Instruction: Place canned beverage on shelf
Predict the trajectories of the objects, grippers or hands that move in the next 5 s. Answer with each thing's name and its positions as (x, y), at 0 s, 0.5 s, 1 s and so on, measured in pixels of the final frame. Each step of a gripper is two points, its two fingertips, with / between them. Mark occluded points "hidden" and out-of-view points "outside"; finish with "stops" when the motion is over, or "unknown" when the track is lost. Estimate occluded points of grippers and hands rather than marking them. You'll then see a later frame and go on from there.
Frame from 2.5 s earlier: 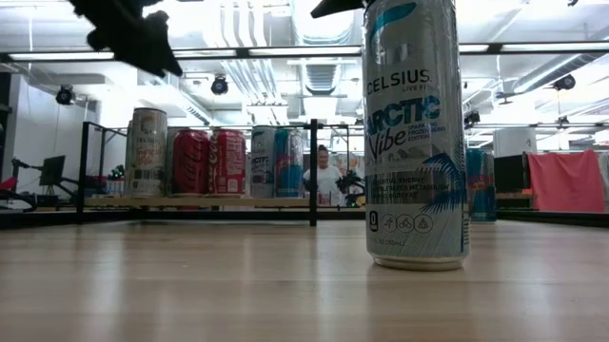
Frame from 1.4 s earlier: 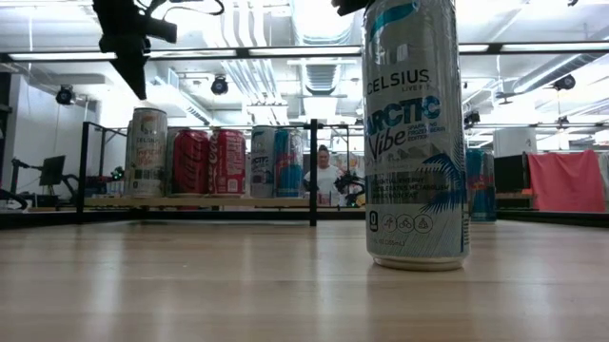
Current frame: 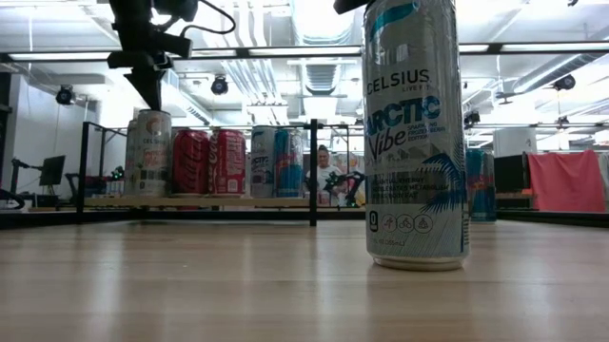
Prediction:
robot's left gripper: (156, 109)/(156, 109) (142, 97)/(142, 97) (139, 107)/(139, 107) (133, 106)/(133, 106) (132, 109)/(132, 109) (140, 110)/(140, 110) (144, 93)/(144, 93) (145, 112)/(145, 112) (140, 113)/(140, 113) (151, 114)/(151, 114) (154, 125)/(154, 125)

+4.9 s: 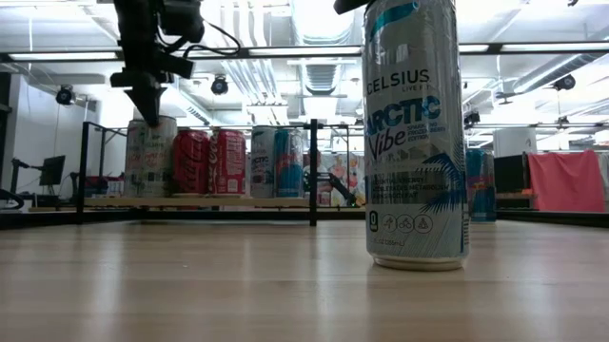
robot's left gripper: (153, 124)/(153, 124) (156, 117)/(156, 117) (164, 103)/(164, 103) (165, 117)/(165, 117) (159, 109)/(159, 109) (156, 117)/(156, 117) (157, 126)/(157, 126) (161, 122)/(161, 122) (164, 112)/(164, 112) (166, 117)/(166, 117) (166, 117)/(166, 117)
robot's right gripper: (333, 12)/(334, 13) (334, 12)/(334, 13) (335, 16)/(335, 17) (336, 20)/(337, 21) (337, 23)/(338, 24) (339, 29)/(339, 30) stops

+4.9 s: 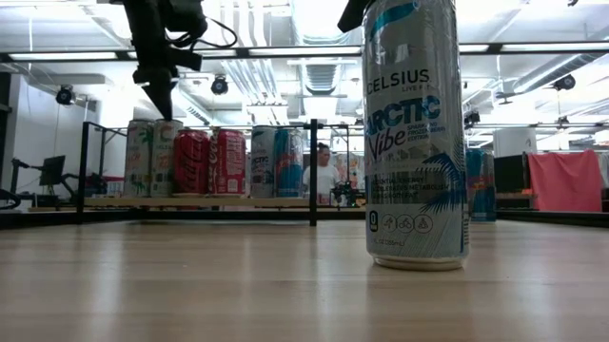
robot's left gripper: (167, 117)/(167, 117) (167, 116)/(167, 116) (172, 94)/(172, 94) (188, 24)/(188, 24) outside outside (161, 15)/(161, 15) stops
robot's right gripper: (339, 30)/(340, 31) (339, 30)/(340, 31) (339, 30)/(340, 31) (332, 27)/(333, 28) (314, 45)/(315, 46) (367, 99)/(368, 99) (427, 123)/(429, 123) (426, 125)/(445, 122) (432, 129)/(456, 126) (444, 137)/(469, 135) (459, 158)/(483, 152)

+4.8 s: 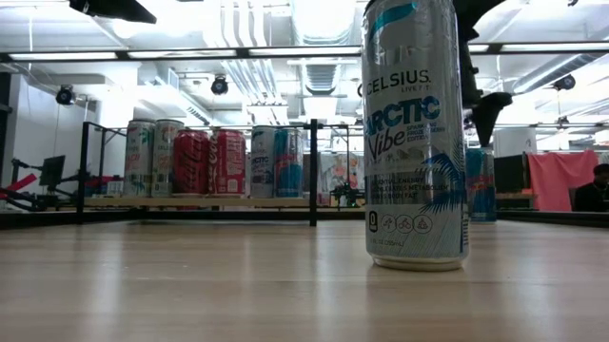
blue Red Bull can: (481, 185) (481, 185) (482, 185) (482, 185) (482, 185) (481, 185) hidden (339, 0) (304, 12) (285, 33) (283, 35)
robot's left gripper: (157, 16)/(157, 16) (157, 16)/(157, 16) (157, 16)/(157, 16) (157, 16)/(157, 16) (157, 16)/(157, 16) (157, 16)/(157, 16) (170, 9)/(170, 9) outside outside (260, 11)/outside (224, 1)/outside
robot's right gripper: (453, 149)/(478, 146) (461, 161)/(484, 154) (451, 153)/(476, 148) (449, 140)/(475, 136) (459, 153)/(484, 148) (464, 168)/(482, 164) (428, 87)/(445, 91) outside outside/(327, 1) (306, 0)/(315, 20) (300, 5)/(309, 24)

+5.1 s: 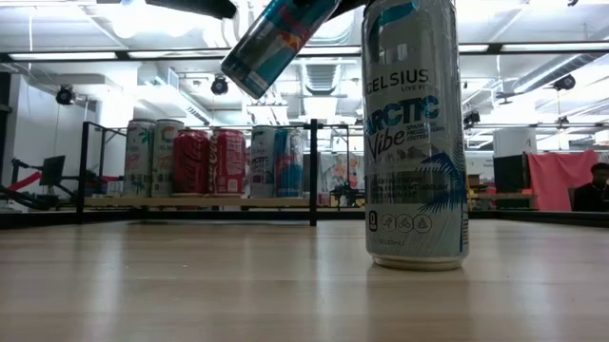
blue Red Bull can: (282, 34) (280, 32) (269, 28) (265, 41) (265, 45) (263, 51) (252, 36) (234, 5) (218, 0) (236, 0) (239, 0)
robot's left gripper: (227, 6)/(240, 4) (241, 22)/(253, 18) (252, 40)/(270, 40) (258, 42)/(280, 42) (265, 47)/(278, 47) (264, 50)/(276, 51) (256, 52)/(268, 55) outside outside outside outside
robot's right gripper: (301, 6)/(310, 25) (299, 5)/(307, 23) (294, 0)/(302, 19) (285, 11)/(294, 28) (284, 12)/(294, 29) (282, 10)/(294, 31) outside outside outside outside outside

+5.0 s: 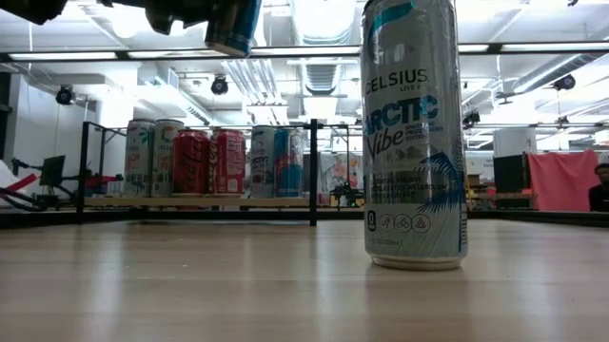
blue Red Bull can: (239, 0) (244, 0) (260, 12) (280, 27) (284, 79) (282, 103) (282, 103) (283, 104) (284, 106) (274, 128) (274, 139)
robot's left gripper: outside (241, 1)/outside outside outside outside (191, 5)/outside (191, 7)/outside (191, 8)/(188, 0) (193, 10)/(189, 3) stops
robot's right gripper: outside outside outside (269, 6)/(283, 18) (271, 60)/(287, 68) (268, 82)/(285, 90) (268, 82)/(284, 90) (270, 85)/(286, 92) (271, 88)/(288, 95) (261, 109)/(278, 115) (261, 122)/(278, 126)

